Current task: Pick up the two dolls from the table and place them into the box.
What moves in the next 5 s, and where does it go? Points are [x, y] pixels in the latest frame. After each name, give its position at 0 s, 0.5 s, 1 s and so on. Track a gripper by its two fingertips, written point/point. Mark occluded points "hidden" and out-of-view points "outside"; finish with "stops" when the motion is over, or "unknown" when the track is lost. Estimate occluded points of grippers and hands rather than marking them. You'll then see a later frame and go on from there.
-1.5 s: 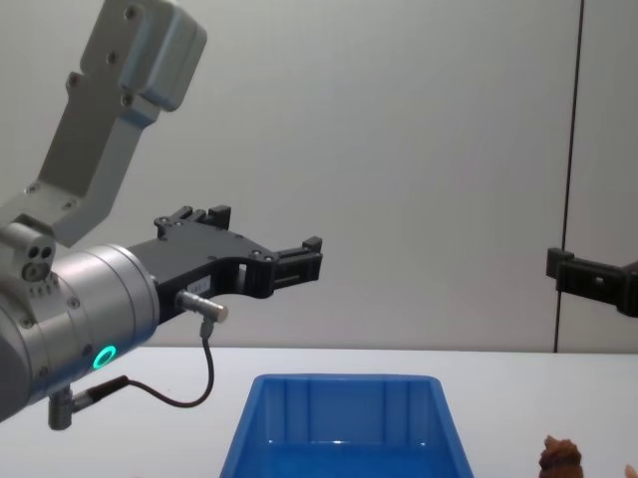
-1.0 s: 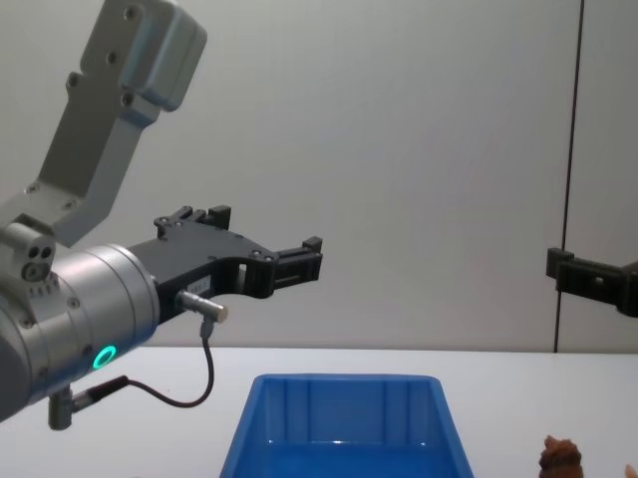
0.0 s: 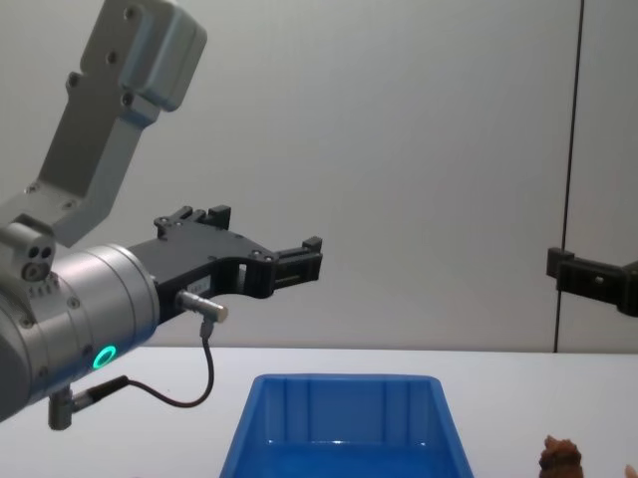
pink toy pig: [632, 473] [632, 473] [632, 473] [632, 473] [632, 470] [631, 457] [630, 443] [617, 400] [545, 361] [425, 405] [346, 471]
robot's right gripper: [549, 266]/[636, 249] [570, 305]/outside [605, 386]/outside [621, 454]/outside outside outside outside [611, 421]/outside [530, 360]/[565, 355] [412, 395]/[443, 387] [325, 437]/[390, 416]

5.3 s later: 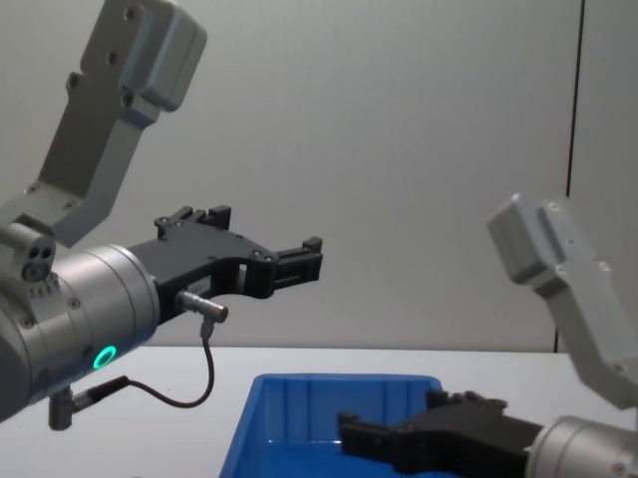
brown toy lion: hidden [561, 465] [561, 465] [561, 465] [561, 465] [557, 457] [548, 436] [512, 384] [438, 421] [363, 459] [333, 474]
robot's right gripper: [337, 432]/[420, 407] [430, 413]/[517, 391] [515, 428]/[609, 407] [530, 473]/[626, 450] outside outside [541, 476]/[573, 472] [499, 389]/[530, 382] [409, 358]/[440, 348] [318, 364]/[387, 337] [357, 349]/[441, 318]

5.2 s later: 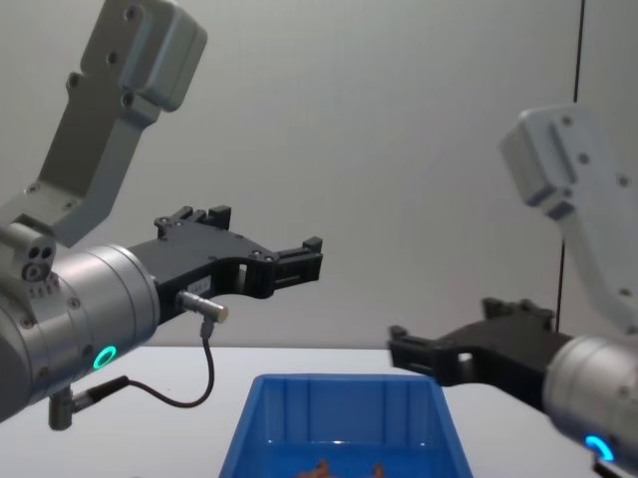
robot's left gripper: [222, 215]/[307, 244] [222, 215]/[307, 244] [217, 221]/[302, 250] [172, 261]/[258, 284] [126, 336]/[213, 354] [93, 409]/[182, 425] [83, 453]/[172, 464] outside outside [126, 464]/[147, 465] [168, 359]/[182, 361]
robot's right gripper: [396, 343]/[483, 314] [501, 367]/[594, 342] [546, 382]/outside [559, 387]/outside [563, 388]/outside stops

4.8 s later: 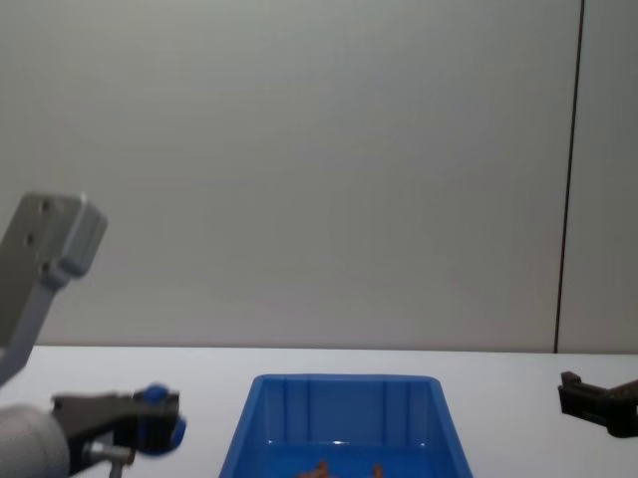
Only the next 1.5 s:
brown toy lion: [333, 474] [338, 474] [344, 473] [347, 473]
robot's left gripper: [149, 395]/[166, 397] [206, 323]/[216, 325] [267, 303]/[298, 312] [301, 301]/[368, 322]

